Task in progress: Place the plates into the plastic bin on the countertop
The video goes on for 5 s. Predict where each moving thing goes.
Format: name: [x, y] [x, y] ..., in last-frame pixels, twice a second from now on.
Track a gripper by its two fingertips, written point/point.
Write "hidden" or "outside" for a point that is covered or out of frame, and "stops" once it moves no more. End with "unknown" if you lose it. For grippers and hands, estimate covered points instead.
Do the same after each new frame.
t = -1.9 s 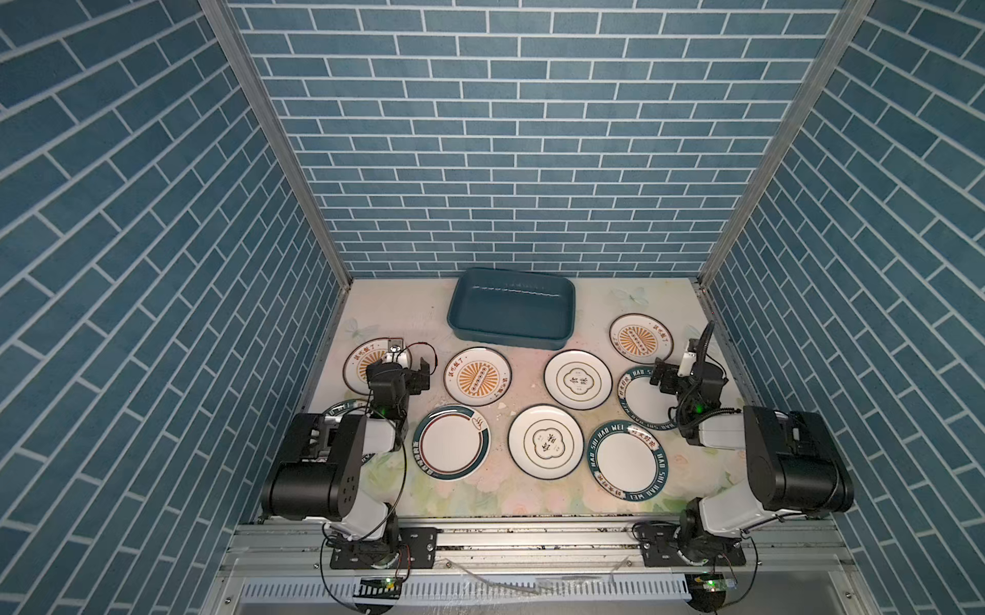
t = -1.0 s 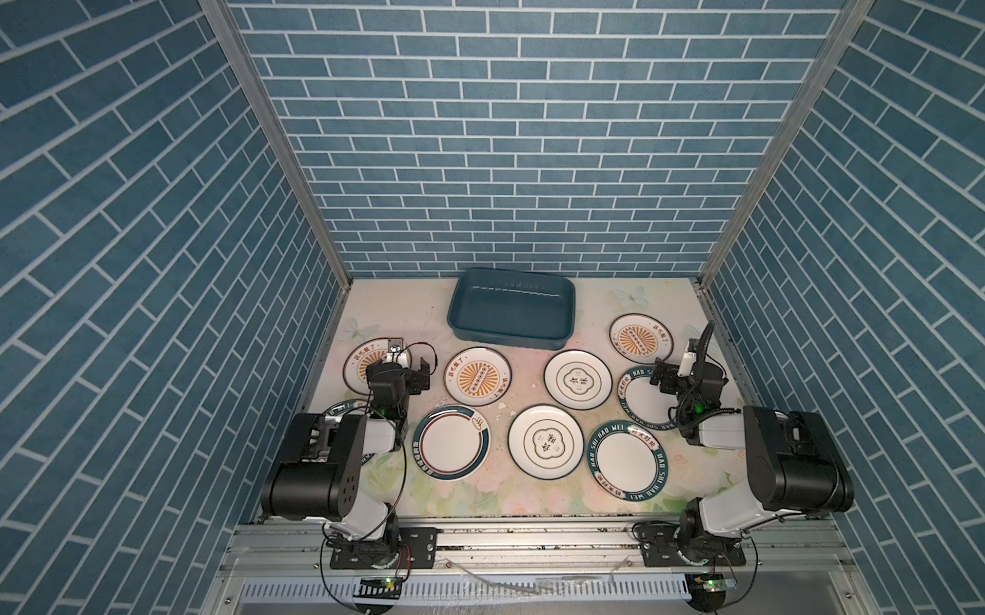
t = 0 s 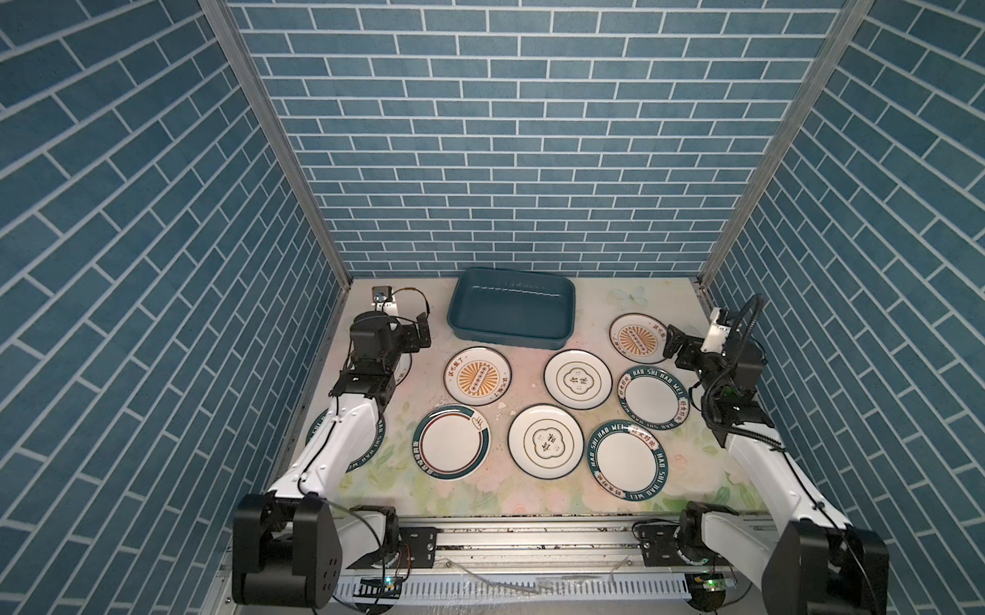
plate with green and red rim: [451, 441] [451, 441] [451, 441] [451, 441] [451, 441] [451, 441] [458, 439] [466, 438] [468, 424] [471, 377] [485, 333]
robot's left gripper: [385, 318]/[426, 316] [467, 369]/[498, 365] [491, 400]/[524, 394] [412, 422]/[448, 401] [406, 460]/[435, 432] [421, 464]/[441, 439] [431, 459]/[439, 447] [438, 449]/[439, 448] [437, 441]/[438, 440] [437, 390]/[438, 389] [452, 328]/[453, 327]
robot's right gripper: [668, 326]/[705, 333] [605, 359]/[623, 372] [569, 367]/[585, 378] [569, 353]/[590, 362] [557, 355]/[577, 362] [554, 355]/[573, 362] [553, 353]/[573, 361] [554, 352]/[574, 360] [554, 352]/[574, 361] [555, 351]/[575, 357] [569, 332]/[594, 339]

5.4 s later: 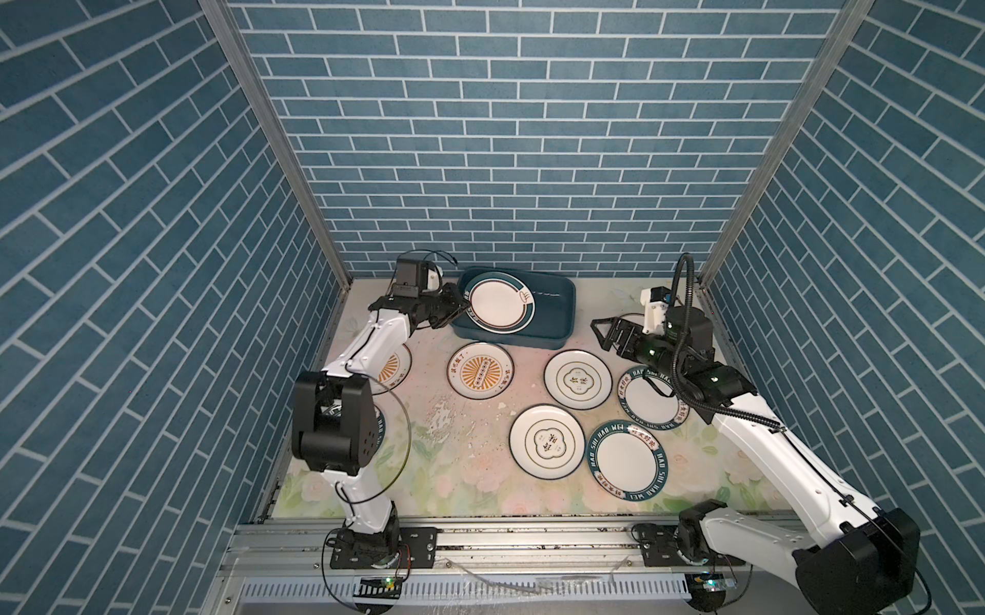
robot's left gripper: [469, 304]/[470, 303] [484, 299]/[485, 298] [488, 308]/[489, 307] [487, 310]/[491, 307] [480, 309]/[491, 302] [467, 271]/[484, 264] [463, 331]/[491, 321] [475, 415]/[504, 405] [496, 436]/[523, 425] [507, 437]/[529, 429] [515, 437]/[528, 432]
robot's right gripper: [592, 322]/[618, 332] [604, 325]/[631, 335] [605, 330]/[632, 340] [603, 330]/[631, 341] [603, 330]/[631, 341] [606, 331]/[634, 341] [605, 350]/[630, 361] [589, 374]/[614, 384] stops

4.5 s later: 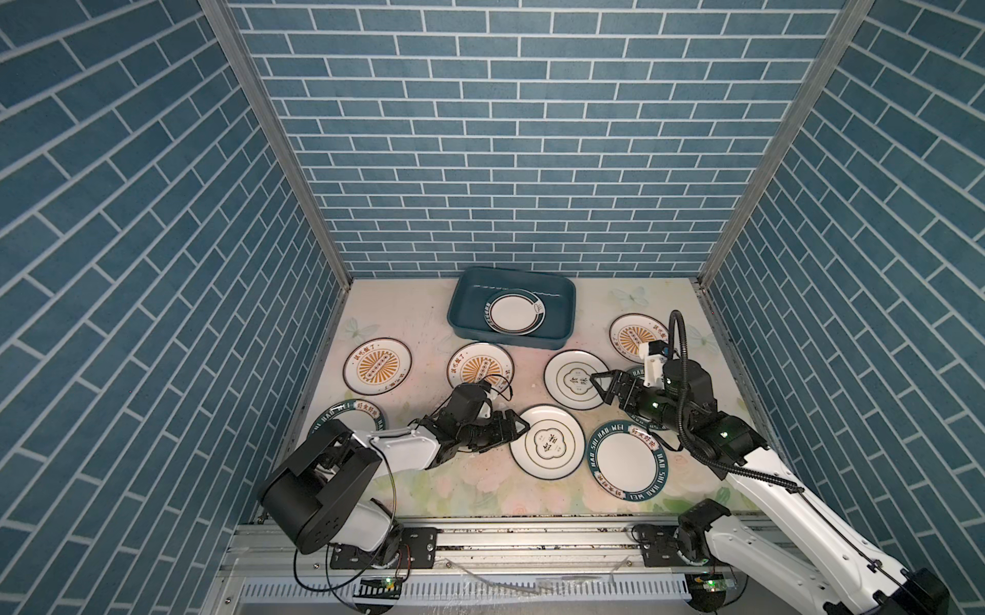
white plate with black emblem: [546, 441] [547, 441] [549, 441] [542, 438] [532, 415] [534, 397] [533, 372] [525, 330] [521, 316] [520, 308] [520, 303]
robot's left gripper: [507, 437]/[529, 429] [515, 437]/[528, 432] [517, 440]/[520, 438] [511, 433]/[513, 432] [499, 411]/[500, 410] [498, 407]/[499, 406] [499, 369]/[501, 368] [493, 325]/[495, 324] [494, 309]/[495, 308] stops
robot's right gripper: [590, 376]/[614, 388] [591, 375]/[616, 387] [592, 375]/[617, 387] [592, 375]/[617, 387] [592, 374]/[617, 386] [592, 372]/[617, 383] [589, 355]/[614, 364] [586, 348]/[612, 354] [583, 331]/[608, 339] stops

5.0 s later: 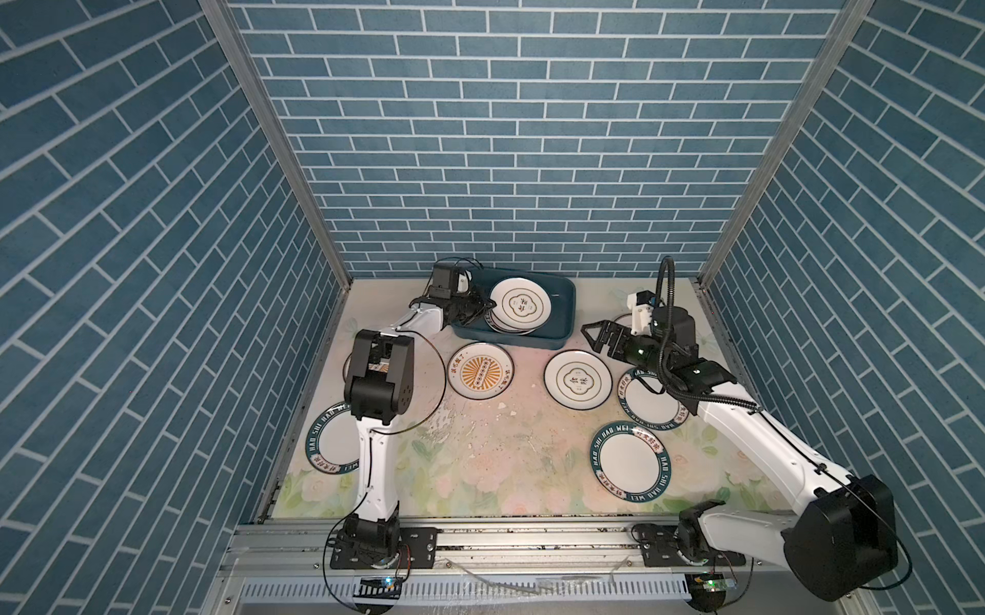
robot's left gripper: [494, 304]/[495, 303] [493, 302]/[494, 301] [493, 304]/[494, 303] [493, 307]/[494, 305] [486, 313]/[495, 306] [478, 311]/[495, 298] [465, 285]/[489, 273] [458, 332]/[485, 320] [494, 387]/[521, 375] [532, 398]/[556, 385] [546, 390]/[562, 378]
robot's right gripper: [583, 326]/[608, 336] [583, 327]/[607, 337] [582, 325]/[606, 336] [581, 326]/[606, 337] [581, 326]/[606, 337] [581, 326]/[606, 337] [590, 323]/[615, 334] [609, 348]/[635, 358] [614, 365]/[640, 377] [620, 370]/[646, 382] [624, 374]/[651, 387]

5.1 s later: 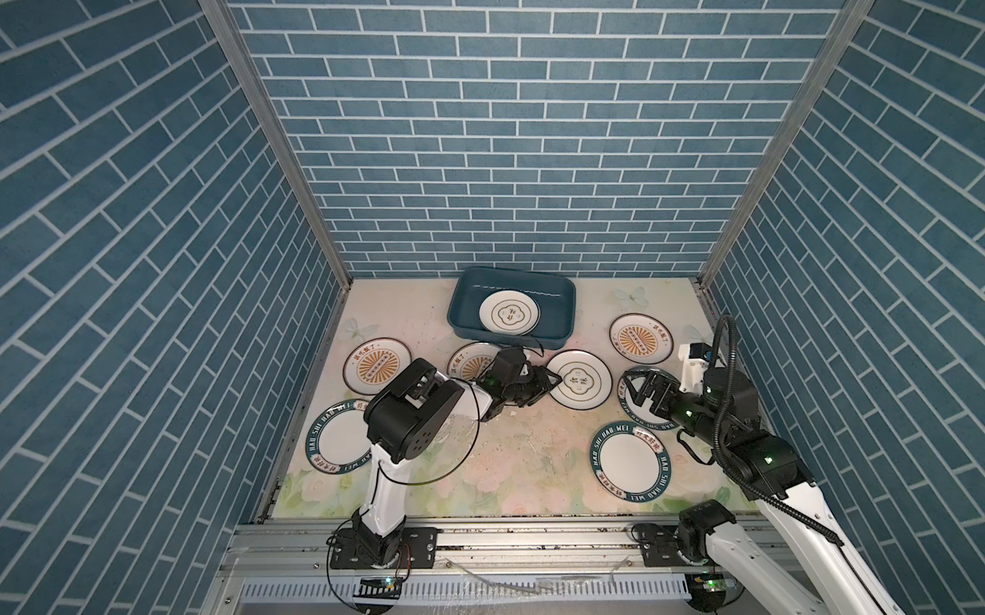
white plate with black emblem: [577, 378] [576, 379] [573, 384] [562, 392] [551, 392] [542, 371] [532, 336] [523, 315] [514, 306] stops
robot's left gripper: [549, 389]/[561, 380] [551, 389]/[553, 387] [546, 392]/[547, 391] [533, 399]/[534, 398] [520, 399]/[521, 398] [512, 379]/[513, 378] [503, 344]/[504, 343] [498, 322]/[499, 321] [490, 312]/[491, 311] stops
robot's right gripper: [624, 374]/[652, 387] [625, 373]/[653, 387] [625, 373]/[653, 387] [624, 371]/[651, 385] [615, 365]/[641, 378] [608, 359]/[632, 370] [602, 355]/[625, 366] [598, 347]/[621, 358] [593, 342]/[616, 352] stops

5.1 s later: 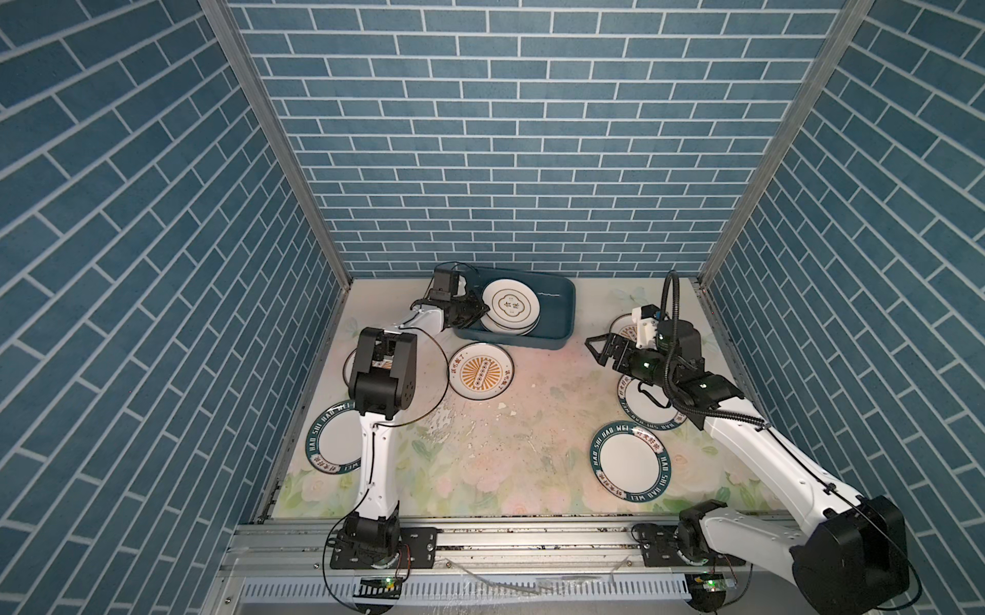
plate with lettered green rim: [631, 461] [631, 461] [631, 461] [631, 461] [631, 461] [631, 461] [631, 461] [631, 461] [632, 461] [633, 461] [614, 447]
robot's left gripper: [487, 309]/[489, 307] [483, 314]/[492, 307] [472, 315]/[492, 304] [466, 298]/[492, 286] [498, 338]/[527, 335] [549, 400]/[578, 406] [575, 440]/[604, 447] [588, 445]/[606, 446] [595, 448]/[600, 449] [601, 446]/[603, 446] [576, 430]/[578, 429]
robot's right gripper: [587, 340]/[610, 351] [586, 337]/[610, 348] [587, 337]/[611, 348] [597, 339]/[622, 349] [625, 364]/[653, 378] [646, 391]/[676, 410] stops

